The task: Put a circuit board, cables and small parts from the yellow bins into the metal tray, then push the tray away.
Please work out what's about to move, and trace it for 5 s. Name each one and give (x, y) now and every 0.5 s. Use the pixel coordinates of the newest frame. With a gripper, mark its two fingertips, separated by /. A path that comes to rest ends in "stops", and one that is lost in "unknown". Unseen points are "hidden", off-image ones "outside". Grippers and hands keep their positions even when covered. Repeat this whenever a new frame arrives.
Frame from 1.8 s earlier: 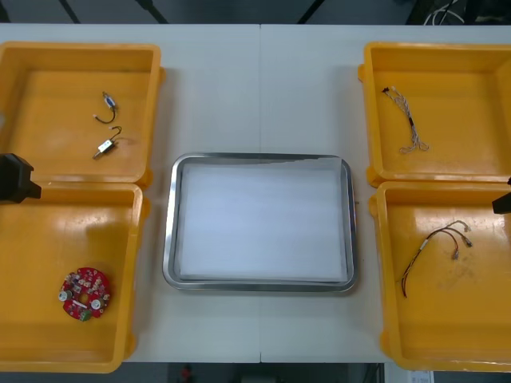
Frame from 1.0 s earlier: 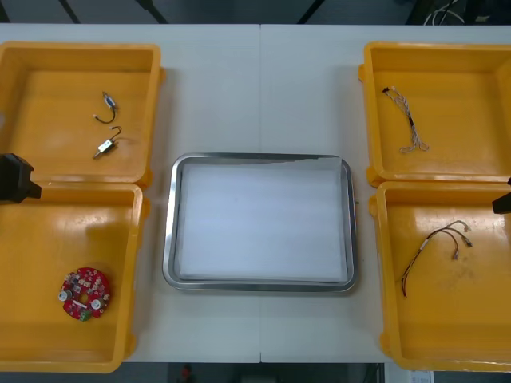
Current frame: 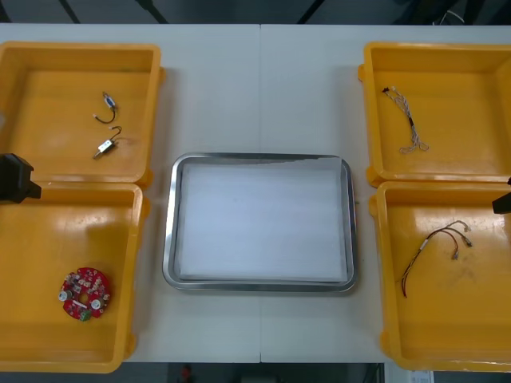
robot's left gripper: (38, 194)/(8, 196) (38, 194)/(8, 196) (38, 194)/(8, 196) (38, 194)/(8, 196) (38, 194)/(8, 196) (38, 194)/(8, 196) (38, 194)/(8, 197) (38, 194)/(8, 197) (38, 222)/(9, 224) (30, 264)/(2, 259) (45, 268)/(19, 261)
robot's right gripper: (493, 210)/outside (493, 210)/outside (493, 210)/outside (493, 210)/outside (493, 210)/outside (493, 210)/outside (488, 224)/outside (463, 224)/(489, 241) (446, 232)/(470, 252) (422, 241)/(444, 260) (413, 237)/(433, 256)

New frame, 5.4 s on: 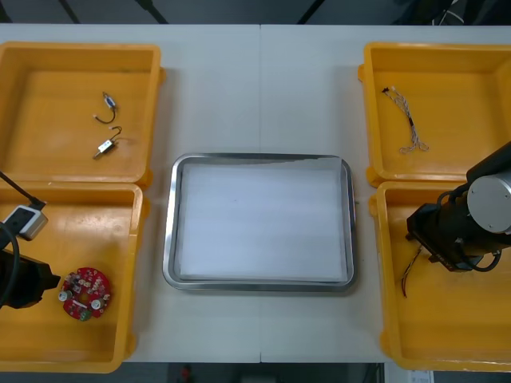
red round circuit board: (85, 294) (85, 294) (85, 294) (85, 294) (85, 294) (84, 292) (81, 288) (54, 261) (49, 225) (92, 207) (143, 208)
multicoloured wire harness: (435, 249) (433, 248) (430, 247) (432, 244) (437, 241) (445, 239) (456, 239) stops
robot's left gripper: (57, 280)/(33, 271) (66, 298)/(44, 286) (76, 294)/(56, 280) (84, 296)/(64, 283) (85, 296)/(66, 282) (78, 294)/(63, 283) (72, 291)/(66, 287) (42, 267)/(35, 263) (18, 227)/(9, 224) (69, 213)/(58, 214) (146, 220)/(136, 219)
robot's right gripper: (409, 239)/(429, 258) (407, 241)/(420, 255) (412, 247)/(413, 248) (422, 251)/(423, 251) (431, 232)/(432, 233) (445, 232)/(446, 232) (455, 234)/(456, 234) stops

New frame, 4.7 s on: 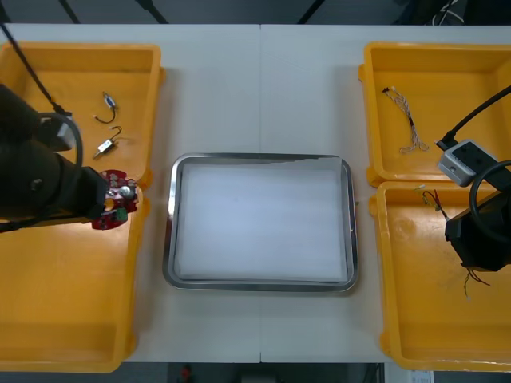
red round circuit board: (109, 199) (167, 214) (199, 229) (213, 244) stops
multicoloured wire harness: (455, 239) (455, 239) (455, 239) (455, 239) (455, 239) (455, 239) (456, 240) (426, 243) (364, 243) (317, 245) (299, 251)
robot's left gripper: (96, 213)/(85, 215) (167, 219)/(158, 220) (204, 242)/(195, 243) (210, 257)/(201, 258) (219, 253)/(193, 255) (207, 226)/(179, 229) (147, 183)/(117, 192) (83, 149)/(51, 153) (39, 132)/(7, 138) (29, 97)/(0, 109) (58, 71)/(41, 92)
robot's right gripper: (451, 235)/(452, 234) (452, 235)/(452, 234) (452, 235)/(452, 234) (452, 235)/(452, 234) (452, 235)/(452, 234) (452, 235)/(452, 234) (454, 234)/(455, 234) (422, 239)/(422, 239) (362, 238)/(362, 237) (310, 239)/(310, 238) (289, 250)/(289, 249)

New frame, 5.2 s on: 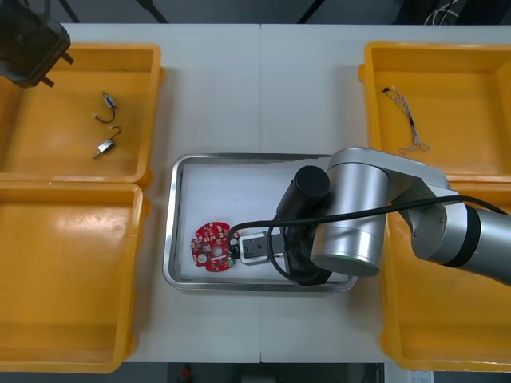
small blue solenoid with wire: (107, 106) (107, 106) (107, 106) (107, 106) (107, 106) (101, 102) (94, 94) (97, 90) (99, 87) (113, 96) (143, 125)
robot's left gripper: (70, 65)/(53, 85) (102, 75)/(84, 90) (119, 86)/(100, 98) (124, 96)/(106, 109) (121, 102)/(109, 109) (116, 104)/(110, 108) (91, 89)/(84, 92) (68, 86)/(60, 90) (86, 79)/(78, 83) (125, 80)/(118, 86) (164, 117)/(155, 122)
robot's right gripper: (291, 256)/(291, 255) (296, 268)/(295, 256) (300, 263)/(299, 235) (322, 217)/(336, 192) (378, 183)/(404, 172) (431, 158)/(459, 156) (448, 140)/(477, 141) (444, 121)/(471, 121) (423, 121)/(448, 121) (409, 123)/(432, 125) (404, 125)/(426, 126)

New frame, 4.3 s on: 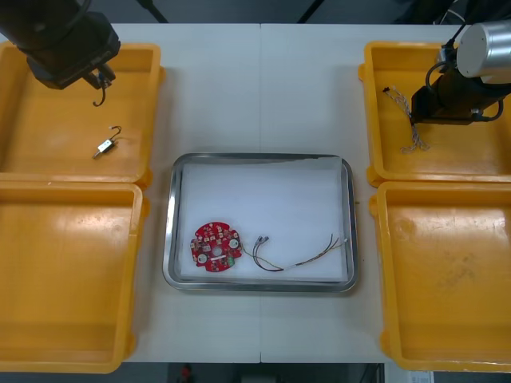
white twisted cable: (407, 120) (408, 122) (408, 123) (411, 123) (421, 117) (430, 112) (431, 119) (427, 120) (418, 117) (385, 126) (331, 149)
small blue solenoid with wire: (101, 85) (131, 114) (160, 143) (186, 168) (195, 179) (204, 190) (204, 197) stops
robot's left gripper: (109, 80)/(101, 86) (152, 103)/(144, 108) (185, 141)/(177, 145) (199, 165)/(191, 168) (208, 174)/(200, 177) (214, 187)/(206, 190) (217, 187)/(204, 191) (226, 184)/(203, 192) (218, 149)/(194, 166) (154, 106)/(136, 129) (104, 93)/(91, 118)
robot's right gripper: (414, 122)/(437, 123) (404, 126)/(427, 127) (410, 130)/(415, 131) (412, 134)/(413, 134) (429, 119)/(430, 119) (432, 108)/(433, 107) (433, 115)/(434, 115) (429, 118)/(430, 117) (420, 114)/(421, 113) (395, 120)/(395, 119) (333, 142)/(334, 141)

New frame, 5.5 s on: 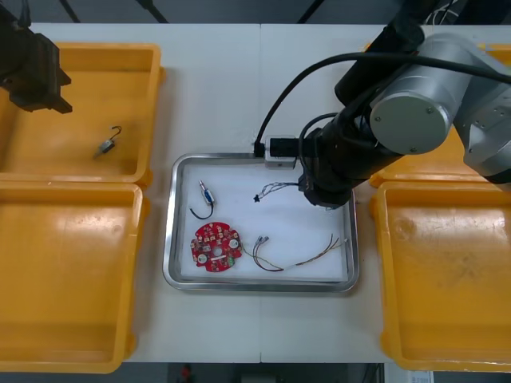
white twisted cable: (296, 195) (283, 200) stops
small silver solenoid with wire: (108, 144) (108, 144) (108, 144) (108, 144) (108, 144) (103, 141) (97, 138) (95, 134) (104, 123) (126, 123) (184, 160)
robot's left gripper: (70, 88)/(72, 112) (71, 92)/(77, 114) (87, 118)/(97, 135) (103, 133)/(111, 150) (110, 141)/(119, 158) (114, 146)/(117, 153) (109, 144)/(111, 149) (97, 136)/(94, 142) (95, 129)/(88, 134) (132, 119)/(125, 124) (190, 156)/(184, 161)
robot's right gripper: (301, 188)/(301, 187) (288, 195)/(288, 194) (283, 206)/(284, 182) (292, 203)/(295, 178) (322, 179)/(339, 159) (389, 174)/(415, 162) (453, 179)/(484, 179) (490, 202)/outside (493, 209)/outside stops

